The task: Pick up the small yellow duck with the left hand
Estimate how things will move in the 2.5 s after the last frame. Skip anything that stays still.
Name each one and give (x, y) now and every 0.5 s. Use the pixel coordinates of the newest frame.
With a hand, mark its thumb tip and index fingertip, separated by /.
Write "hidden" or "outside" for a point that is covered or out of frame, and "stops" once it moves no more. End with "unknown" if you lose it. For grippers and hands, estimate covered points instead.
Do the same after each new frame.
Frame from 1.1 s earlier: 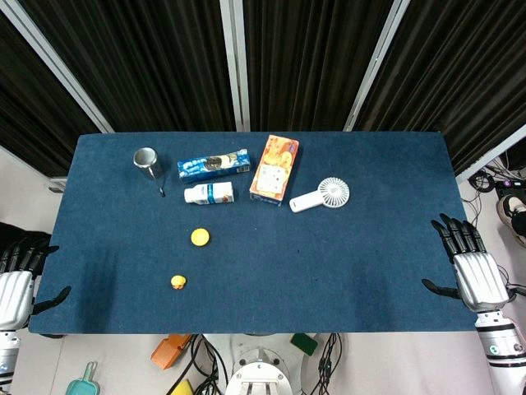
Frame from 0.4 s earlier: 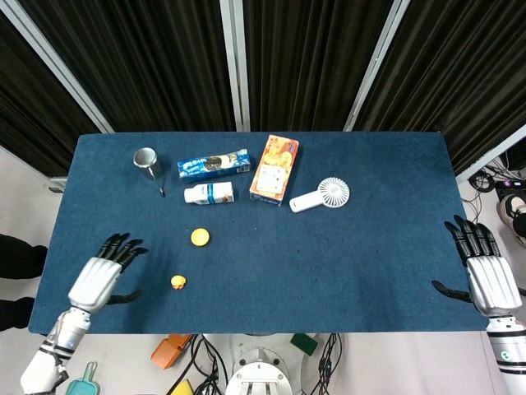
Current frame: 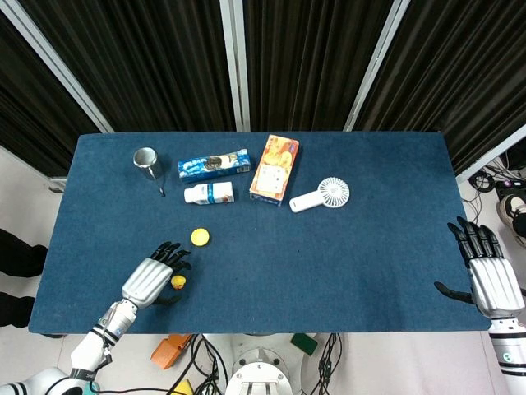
small yellow duck: (178, 282) (178, 282) (181, 273) (192, 249) (199, 237) (200, 236)
left robot hand: (180, 298)/(191, 268) (176, 292)/(184, 271) (179, 281)/(183, 265) (191, 257)/(196, 241) (200, 246)/(205, 228) (199, 247)/(206, 225)

